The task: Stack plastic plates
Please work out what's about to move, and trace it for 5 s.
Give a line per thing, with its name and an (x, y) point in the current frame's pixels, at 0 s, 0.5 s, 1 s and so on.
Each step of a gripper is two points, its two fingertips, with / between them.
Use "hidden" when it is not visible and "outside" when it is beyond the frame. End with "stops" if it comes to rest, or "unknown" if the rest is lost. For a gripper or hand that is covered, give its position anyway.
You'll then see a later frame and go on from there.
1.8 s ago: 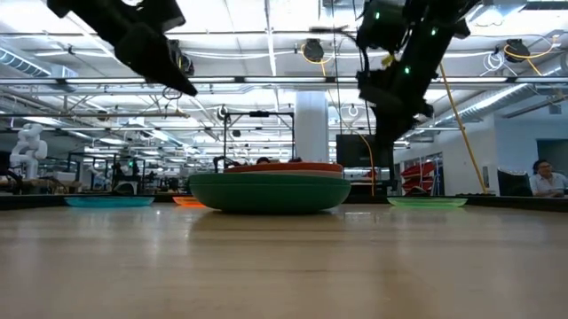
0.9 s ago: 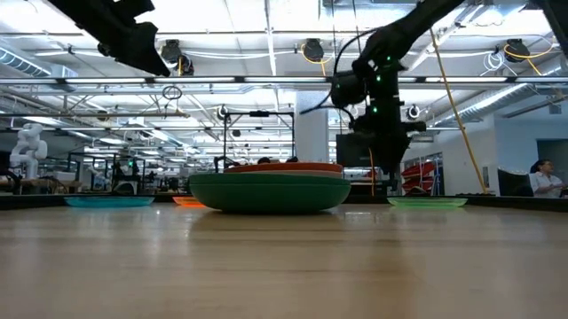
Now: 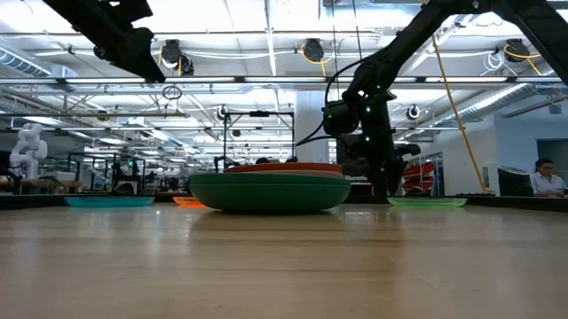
translucent light green plate: (427, 202) (423, 200) (419, 198) (361, 148) (295, 139) hidden hidden hidden hidden hidden hidden
robot's left gripper: (157, 80)/(165, 81) (157, 80)/(165, 81) (157, 80)/(165, 81) (159, 78)/(167, 79) (159, 78)/(167, 79) (159, 78)/(167, 78) (163, 81)/(170, 80) (170, 102)/(178, 101) (190, 121)/(199, 119) (189, 173)/(198, 172) (181, 193)/(190, 193)
robot's right gripper: (389, 198)/(397, 194) (391, 202)/(393, 200) (396, 193)/(396, 193) (349, 139)/(349, 139) (300, 122)/(300, 122) (298, 142)/(298, 141) (320, 143)/(320, 142) (321, 114)/(321, 114) (333, 72)/(333, 72) (336, 78)/(337, 78) (336, 79)/(337, 78)

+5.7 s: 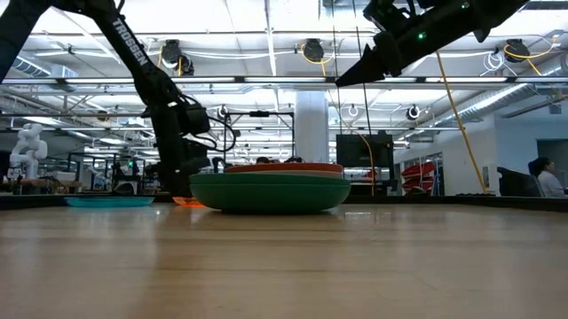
translucent orange plate: (208, 202) (206, 202) (205, 202) (204, 202) (204, 202) (204, 202) (204, 202) (204, 202) (200, 199) (197, 197) (216, 176)
robot's left gripper: (181, 204)/(189, 204) (185, 203)/(186, 203) (189, 168)/(190, 168) (196, 130)/(197, 130) (186, 155)/(185, 154) (180, 161)/(180, 161) (187, 174)/(181, 178) (188, 196)/(180, 202) (188, 203)/(183, 206) (184, 201)/(184, 201) (195, 163)/(195, 163)

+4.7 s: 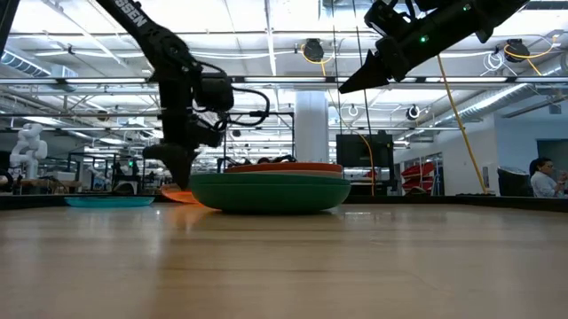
translucent orange plate: (196, 196) (229, 162) (262, 129) (280, 143) hidden hidden hidden hidden hidden hidden hidden
robot's left gripper: (185, 190)/(185, 191) (206, 144)/(206, 144) (238, 115)/(238, 115) (269, 123)/(269, 123) (256, 132)/(254, 133) (190, 148)/(188, 149) (137, 182)/(139, 183) (133, 188)/(137, 190) (129, 186)/(132, 188) (128, 187)/(133, 189) (132, 195)/(139, 199)
robot's right gripper: (342, 90)/(342, 89) (342, 90)/(342, 89) (342, 91)/(343, 91) (342, 90)/(343, 90) (342, 90)/(343, 90) (345, 95)/(346, 95) (349, 100)/(349, 101) stops

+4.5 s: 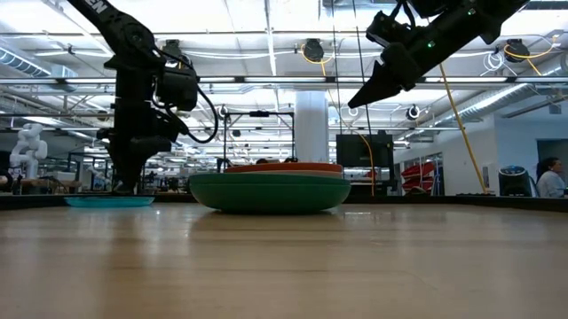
translucent blue plate: (109, 202) (109, 202) (109, 202) (109, 202) (110, 192) (190, 134) (245, 141) (280, 162) hidden hidden hidden
robot's left gripper: (128, 187)/(133, 189) (132, 195)/(139, 199) (118, 203)/(125, 208) (120, 204)/(122, 206) (122, 198)/(122, 198) (191, 125)/(191, 125) (258, 88)/(258, 88) (262, 110)/(263, 110) (254, 120)/(254, 120) (201, 123)/(199, 122) (161, 74)/(158, 71)
robot's right gripper: (351, 104)/(351, 104) (351, 104)/(351, 104) (351, 104)/(351, 104) (351, 103)/(351, 104) (351, 103)/(351, 104) (351, 104)/(351, 104) (351, 104)/(351, 104) (351, 103)/(351, 104) (350, 103)/(350, 103) (364, 80)/(363, 80) (403, 29)/(402, 30)

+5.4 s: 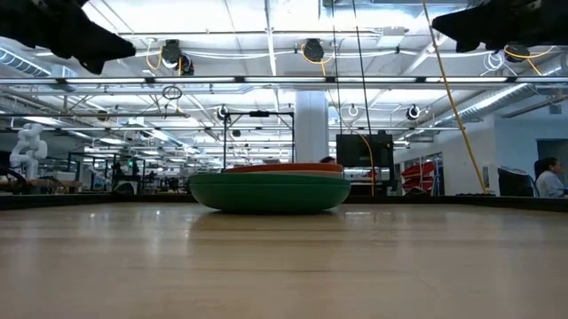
robot's left gripper: (136, 52)/(133, 48) (129, 61)/(125, 57) (125, 83)/(120, 79) (129, 88)/(124, 84) stops
robot's right gripper: (431, 20)/(429, 21) (452, 17)/(450, 18) (445, 50)/(443, 51) (432, 92)/(431, 93) stops

